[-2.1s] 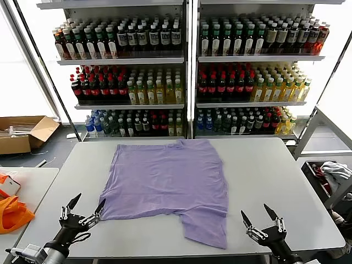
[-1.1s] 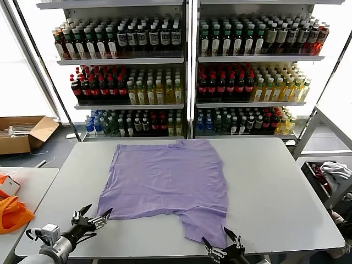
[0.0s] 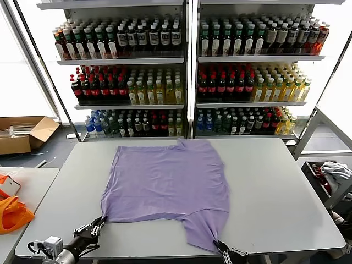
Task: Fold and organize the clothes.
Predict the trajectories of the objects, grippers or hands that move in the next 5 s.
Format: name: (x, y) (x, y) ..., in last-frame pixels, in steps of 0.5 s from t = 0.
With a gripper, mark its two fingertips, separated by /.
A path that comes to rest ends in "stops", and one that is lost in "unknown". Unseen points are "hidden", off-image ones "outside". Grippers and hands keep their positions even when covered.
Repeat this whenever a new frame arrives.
purple T-shirt: (172, 188) (172, 189) (173, 191) (171, 190) (170, 188) (168, 186) (167, 186) (167, 186) (168, 184) (172, 178) (172, 176)
robot's left gripper: (105, 219)/(108, 219) (104, 226)/(107, 226) (105, 217)/(107, 217) (106, 199)/(107, 200) (104, 185)/(106, 186) (105, 219)/(118, 221) (106, 233)/(121, 236) (112, 237)/(114, 237) (111, 218)/(112, 218) (112, 189)/(113, 189) (113, 177)/(114, 177)
robot's right gripper: (217, 244)/(215, 245) (223, 244)/(222, 245) (227, 228)/(226, 229) (230, 206)/(229, 207) (227, 186)/(225, 187) (223, 188)/(222, 188) (223, 190)/(221, 191) (221, 193)/(220, 193) (219, 187)/(218, 188) (220, 181)/(219, 182) (215, 176)/(214, 176)

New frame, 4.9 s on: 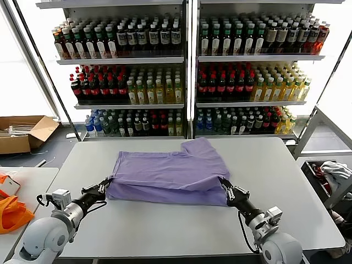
purple T-shirt: (172, 176) (172, 175) (172, 175) (172, 175) (172, 176) (172, 178) (172, 182) (170, 190) (166, 200) stops
robot's left gripper: (112, 178)/(113, 178) (109, 177)/(115, 178) (105, 189)/(122, 191) (107, 189)/(125, 190) (110, 190)/(117, 191) (110, 193)/(111, 193) (111, 203)/(112, 203) (103, 212)/(104, 212) (94, 223)/(96, 223) (80, 207)/(95, 208) (87, 184)/(107, 188)
robot's right gripper: (217, 177)/(216, 177) (221, 173)/(212, 175) (237, 187)/(218, 191) (232, 197)/(220, 198) (226, 197)/(224, 198) (226, 199)/(225, 199) (227, 204)/(225, 204) (225, 212)/(224, 213) (228, 221)/(223, 223) (248, 201)/(230, 207) (234, 170)/(217, 176)

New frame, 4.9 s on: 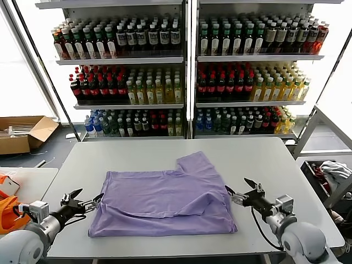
robot's left gripper: (85, 188)/(105, 192) (95, 174)/(113, 177) (100, 169)/(116, 171) (111, 171)/(122, 173) (118, 173)/(119, 173) (118, 168)/(119, 168) (109, 166)/(110, 167) (109, 175)/(110, 175) (112, 174)/(113, 174) stops
robot's right gripper: (239, 175)/(221, 181) (221, 157)/(206, 162) (213, 157)/(199, 161) (206, 159)/(198, 162) (201, 161)/(199, 162) (198, 156)/(197, 156) (205, 157)/(204, 157) (209, 164)/(206, 165) (206, 151)/(193, 154) (198, 158)/(187, 160) (192, 161)/(190, 161)

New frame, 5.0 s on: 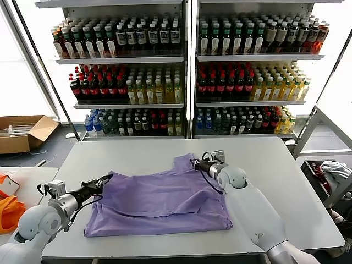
purple T-shirt: (161, 202) (161, 201) (161, 203) (161, 209) (162, 213) (162, 213) (162, 213) (162, 213) (150, 211) (107, 203) (126, 204)
robot's left gripper: (113, 174)/(114, 174) (111, 174)/(112, 174) (108, 175)/(110, 175) (105, 189)/(106, 189) (92, 201)/(100, 203) (82, 198)/(104, 199) (88, 211)/(109, 207) (100, 214)/(107, 213) (90, 202)/(92, 202) (49, 176)/(51, 176) (100, 172)/(101, 173)
robot's right gripper: (192, 161)/(190, 161) (193, 155)/(192, 155) (202, 166)/(201, 166) (208, 192)/(207, 192) (222, 200)/(215, 202) (254, 181)/(234, 185) (276, 184)/(252, 188) (283, 182)/(258, 186) stops

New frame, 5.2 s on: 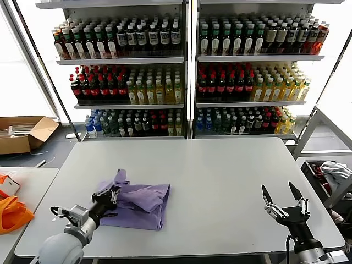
purple T-shirt: (133, 205) (134, 206) (136, 206) (136, 206) (136, 206) (136, 206) (128, 205) (108, 202) (88, 200) (72, 194) (111, 193)
robot's left gripper: (120, 181)/(122, 181) (143, 189)/(144, 189) (145, 187)/(153, 190) (114, 178)/(133, 179) (97, 187)/(116, 186) (99, 195)/(117, 193) (104, 198)/(118, 197) (110, 197)/(113, 197) (73, 188)/(75, 188) (39, 167)/(41, 167) (134, 186)/(136, 186)
robot's right gripper: (287, 184)/(262, 186) (286, 185)/(261, 188) (286, 186)/(261, 188) (282, 185)/(258, 188) (279, 185)/(255, 188) (279, 183)/(255, 187) (284, 183)/(259, 186) (285, 182)/(261, 185) (283, 180)/(258, 183) (280, 184)/(256, 187) (276, 191)/(252, 193)

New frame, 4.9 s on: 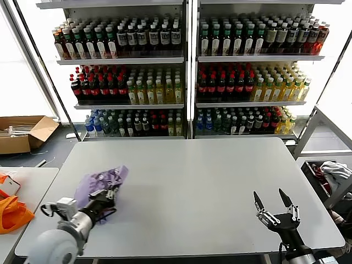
purple T-shirt: (99, 193) (157, 196) (164, 200) (170, 200) (177, 200) (182, 200) (187, 200) (192, 200) stops
robot's left gripper: (112, 181)/(113, 181) (190, 192)/(192, 192) (183, 171)/(196, 172) (149, 162)/(168, 162) (135, 162)/(155, 160) (130, 163)/(150, 161) (130, 164)/(150, 162) (130, 169)/(149, 166) (131, 170)/(150, 168) (129, 172)/(148, 170) (125, 171)/(144, 169)
robot's right gripper: (277, 190)/(253, 193) (261, 194)/(238, 198) (227, 196)/(207, 196) (194, 205)/(182, 205) (198, 204)/(196, 205) (224, 194)/(220, 195) (226, 173)/(210, 179) (221, 193)/(202, 198) (223, 189)/(201, 194) (202, 183)/(181, 189) (200, 179)/(179, 185)

